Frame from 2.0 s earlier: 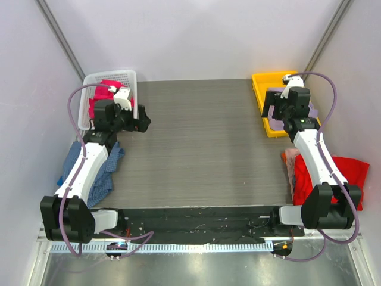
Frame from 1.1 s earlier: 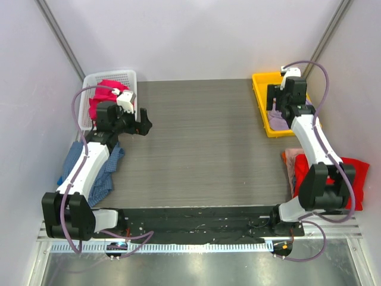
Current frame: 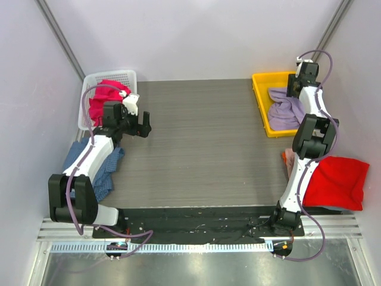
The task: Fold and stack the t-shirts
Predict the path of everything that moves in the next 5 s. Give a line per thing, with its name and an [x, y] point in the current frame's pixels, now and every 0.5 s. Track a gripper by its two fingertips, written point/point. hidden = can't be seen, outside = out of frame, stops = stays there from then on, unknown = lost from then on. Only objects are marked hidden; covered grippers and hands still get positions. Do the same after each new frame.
lavender t-shirt: [289, 110] [289, 110] [289, 105] [259, 105] [224, 125] [198, 145] [193, 151] [195, 150] stops
yellow plastic bin: [285, 104] [285, 104] [285, 104] [284, 104] [275, 108] [265, 113] [262, 114] stops
robot's left gripper: [133, 124]/[151, 128] [134, 128]/[151, 133] [134, 127]/[151, 132] [131, 123]/[149, 128] [129, 121]/[148, 126] [118, 117]/[138, 120] [115, 116]/[136, 119] [156, 134]/[169, 145] [158, 157]/[166, 166] [161, 160]/[161, 160] [160, 159]/[160, 160]
robot's right gripper: [291, 94]/[303, 94] [296, 100]/[297, 100] [290, 94]/[290, 94] [252, 58]/[252, 58] [195, 117]/[195, 117] [161, 150]/[164, 140] [201, 140]/[213, 124] [234, 135]/[250, 122] [246, 137]/[262, 125] [247, 153]/[262, 140] [254, 152]/[263, 144]

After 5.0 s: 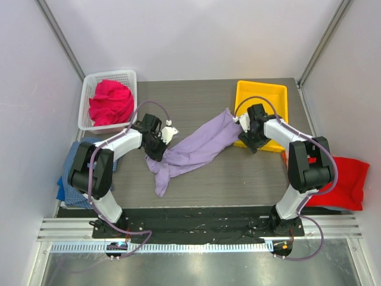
lavender t-shirt: [193, 148] [191, 144] [189, 142] [190, 141] [190, 141] [190, 141] [190, 141] [189, 130] stops
yellow plastic bin: [261, 116] [277, 120] [287, 118] [287, 104] [293, 101] [296, 105] stops
robot's left gripper: [160, 159]/[160, 160] [156, 156]/[157, 157] [152, 153]/[152, 154] [151, 149]/[152, 149] [150, 148]/[151, 148] [150, 147]/[150, 148] [150, 147]/[151, 147] [144, 122]/[144, 123] [136, 107]/[150, 116] [130, 109]/[146, 119] [129, 122]/[146, 132]
robot's right gripper: [254, 152]/[263, 144] [258, 145]/[260, 144] [260, 145]/[261, 144] [282, 133]/[283, 131] [303, 133]/[303, 130] [314, 135]/[318, 121] [308, 125]/[321, 111] [265, 117]/[281, 108] [239, 131]/[253, 123] [230, 142]/[243, 133] [234, 145]/[239, 141]

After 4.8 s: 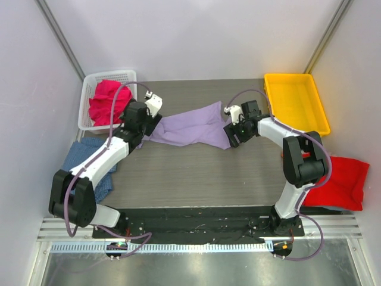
lavender t-shirt: [190, 127] [189, 126] [189, 126] [189, 126] [190, 126] [198, 120] [199, 118] [202, 120] [203, 112] [199, 104] [201, 110]
robot's left gripper: [129, 113]/[147, 123] [129, 131]/[145, 143] [127, 141]/[140, 150] [137, 141]/[144, 147] [140, 145]/[140, 145] [135, 121]/[135, 121] [131, 102]/[132, 102] [123, 99]/[123, 100] [117, 57]/[117, 57] [98, 71]/[99, 71] [87, 79]/[87, 79]
robot's right gripper: [231, 145]/[242, 138] [236, 143]/[236, 143] [239, 139]/[239, 139] [241, 141]/[241, 141] [243, 140]/[243, 140] [253, 107]/[253, 107] [265, 87]/[265, 87] [282, 86]/[282, 86] [282, 44]/[282, 44] [310, 50]/[310, 50] [344, 54]/[344, 54]

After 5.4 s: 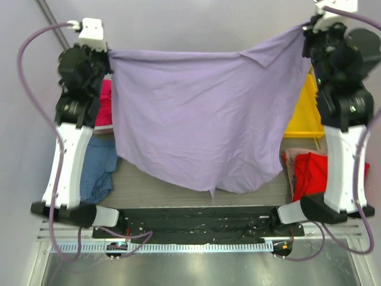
lavender t-shirt: [202, 114] [207, 62] [205, 72] [204, 121] [204, 83] [210, 44] [211, 95] [202, 124] [202, 130] [203, 135] [205, 139]
robot's left gripper: [102, 48]/[103, 48] [100, 20]/[100, 20] [74, 56]/[74, 56] [78, 51]/[78, 51] [113, 18]/[113, 18] [105, 21]/[105, 21] [130, 100]/[130, 100] [135, 133]/[136, 133] [135, 150]/[135, 150] [134, 156]/[134, 156] [133, 156]/[137, 162]
robot's right gripper: [313, 22]/[313, 22] outside [353, 24]/[353, 24] [345, 37]/[345, 37] [304, 1]/[304, 1] [314, 5]/[314, 5] [281, 91]/[281, 91] [260, 148]/[260, 148] [264, 166]/[264, 166] [272, 187]/[272, 187] [272, 197]/[276, 188]

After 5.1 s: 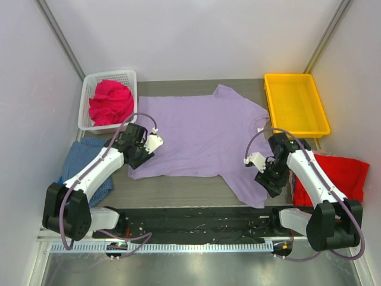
robot's left gripper: [132, 156]/[137, 164] [132, 135]/[145, 150] [145, 109]/[159, 122] [148, 109]/[161, 121] [149, 107]/[161, 119] [148, 107]/[160, 120] [147, 108]/[159, 121] [146, 107]/[158, 120] [146, 107]/[158, 120] [145, 108]/[158, 121] [145, 111]/[158, 123]
robot's right gripper: [271, 196]/[276, 187] [260, 149]/[269, 140] [244, 106]/[255, 100] [239, 108]/[249, 102] [238, 106]/[248, 101] [234, 111]/[238, 108] [233, 114]/[238, 110] [231, 122]/[235, 117] [233, 105]/[241, 98] [231, 95]/[241, 90] [232, 100]/[241, 95]

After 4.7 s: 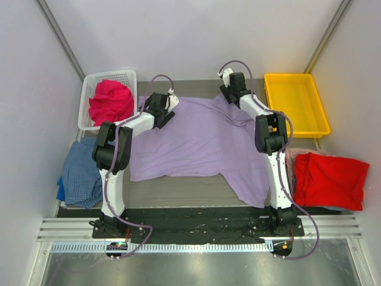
robot's left gripper: [145, 108]/[158, 120] [145, 109]/[157, 121] [141, 99]/[156, 110] [139, 145]/[148, 162] [134, 152]/[142, 169] [134, 151]/[142, 168] [133, 149]/[140, 167] [132, 148]/[140, 165] [126, 159]/[132, 176] [128, 167]/[133, 185] [129, 170]/[134, 186]
robot's right gripper: [230, 97]/[240, 92] [233, 102]/[243, 97] [242, 95]/[252, 89] [255, 164]/[260, 154] [253, 198]/[254, 186] [250, 198]/[251, 188] [252, 201]/[252, 191] [255, 200]/[255, 196] [256, 198]/[256, 198] stops

